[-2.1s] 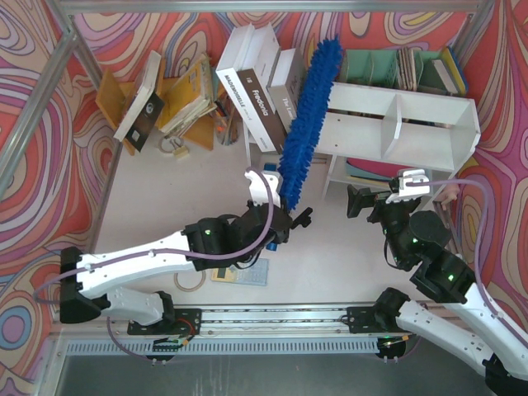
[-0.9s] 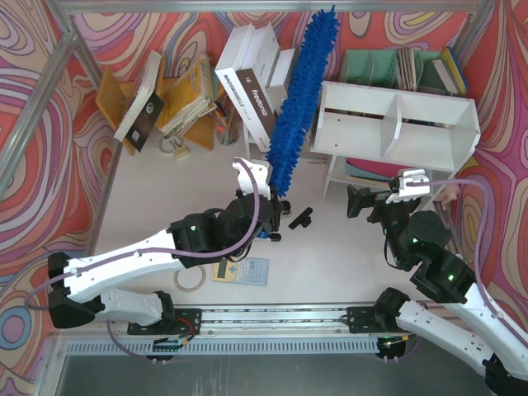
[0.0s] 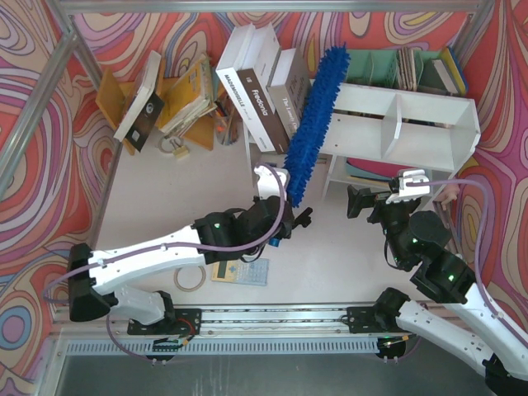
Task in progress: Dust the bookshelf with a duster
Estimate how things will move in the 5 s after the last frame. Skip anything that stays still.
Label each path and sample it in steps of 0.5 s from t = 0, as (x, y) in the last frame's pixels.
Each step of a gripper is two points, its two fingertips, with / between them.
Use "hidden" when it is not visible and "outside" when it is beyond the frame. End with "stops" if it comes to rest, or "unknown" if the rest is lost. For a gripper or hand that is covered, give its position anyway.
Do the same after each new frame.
blue duster: (309, 139) (303, 129) (300, 131) (287, 132) (258, 128) (233, 128) (245, 138) (221, 131) (238, 133) (256, 135) (274, 137)
robot's left gripper: (285, 215)/(294, 217) (278, 209)/(287, 211) (286, 215)/(294, 218) (255, 211)/(263, 215) (242, 212)/(250, 216) (228, 211)/(236, 213) (237, 214)/(245, 217) (224, 212)/(232, 214) (236, 213)/(243, 217) (243, 220)/(249, 224) (237, 206)/(244, 211)

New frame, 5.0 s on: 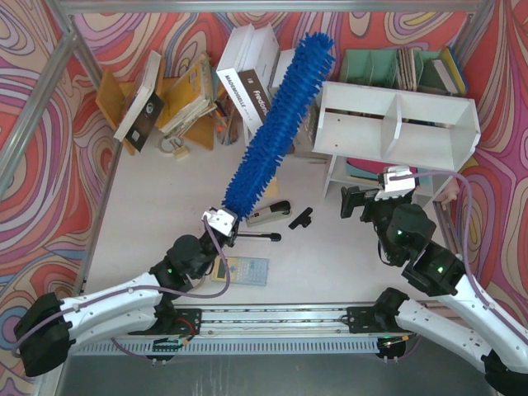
blue duster: (273, 136) (275, 140) (276, 144) (286, 163) (288, 165) (290, 166) (289, 162) (283, 154) (291, 166) (282, 143) (266, 126)
robot's left gripper: (237, 206)/(244, 211) (242, 223)/(248, 228) (239, 210)/(246, 214) (247, 225)/(253, 229) (245, 216)/(251, 221) (248, 223)/(255, 228) (248, 219)/(254, 224) (249, 223)/(255, 227) (256, 230)/(262, 234) (259, 221)/(265, 225) (265, 234)/(271, 238)

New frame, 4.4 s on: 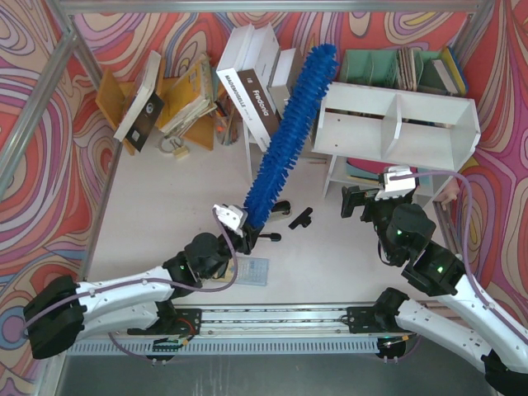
blue duster: (285, 147) (270, 129) (254, 112) (230, 110) (216, 115) (209, 114) (218, 124) (227, 135) (230, 142) (230, 145) (216, 124)
robot's left gripper: (258, 219)/(264, 223) (264, 234)/(270, 239) (257, 204)/(265, 207) (223, 200)/(231, 202) (231, 209)/(239, 211) (222, 204)/(230, 204) (235, 214)/(242, 214) (235, 216)/(242, 216) (221, 207)/(229, 207) (233, 223)/(241, 223) (225, 209)/(233, 209)

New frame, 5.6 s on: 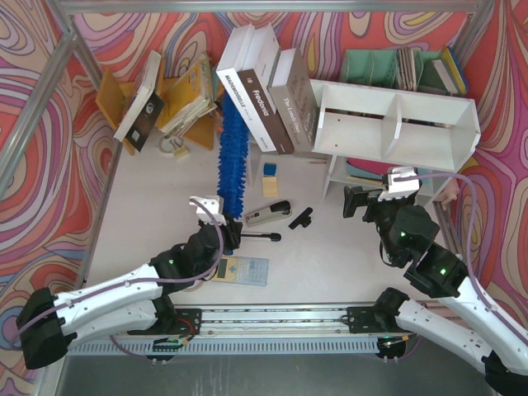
blue duster: (233, 148) (217, 121) (227, 138) (229, 133) (235, 145) (235, 157) (234, 149) (234, 146) (234, 147) (233, 145) (233, 157)
robot's left gripper: (234, 222)/(242, 222) (227, 206)/(235, 206) (234, 216)/(241, 216) (233, 211)/(241, 211) (241, 221)/(248, 221) (236, 232)/(243, 232) (236, 230)/(243, 230) (237, 215)/(244, 215) (241, 239)/(248, 239) (236, 217)/(243, 217) (233, 227)/(241, 228)

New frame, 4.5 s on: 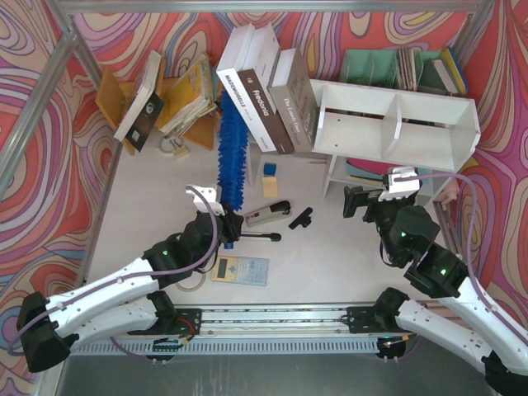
blue duster: (233, 144) (233, 157) (234, 170) (235, 170) (240, 180) (236, 174) (239, 178) (241, 183) (241, 184) (241, 183) (225, 158)
robot's left gripper: (235, 217)/(243, 217) (233, 228)/(240, 229) (224, 251)/(231, 252) (224, 239)/(231, 239) (227, 255)/(234, 256) (224, 253)/(231, 254) (226, 247)/(234, 248) (226, 259)/(233, 259) (228, 247)/(235, 248) (227, 260)/(235, 260) (219, 227)/(227, 228)

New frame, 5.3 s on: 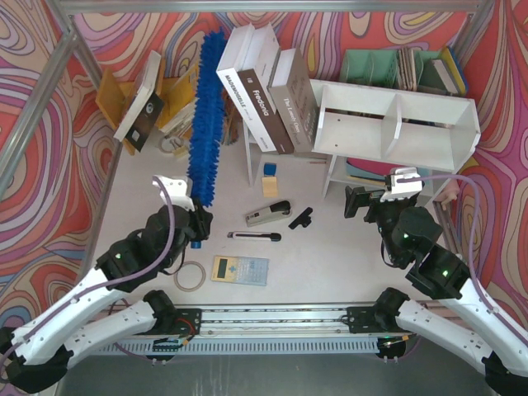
blue duster: (205, 133) (148, 101) (235, 104) (323, 107) (327, 153) (324, 168) (327, 180) (340, 180) (343, 177) (328, 188) (314, 199)
robot's left gripper: (203, 214)/(212, 214) (168, 192)/(177, 193) (212, 184)/(220, 187) (276, 208)/(284, 213) (294, 231)/(302, 234) (285, 241)/(293, 245) (290, 250)/(298, 254) (296, 250)/(304, 255) (300, 240)/(307, 244) (290, 250)/(298, 254) (267, 265)/(274, 270)
robot's right gripper: (349, 187)/(385, 182) (349, 187)/(385, 182) (352, 182)/(388, 179) (373, 161)/(410, 167) (377, 158)/(415, 167) (374, 163)/(411, 172) (372, 167)/(409, 175) (374, 169)/(411, 178) stops

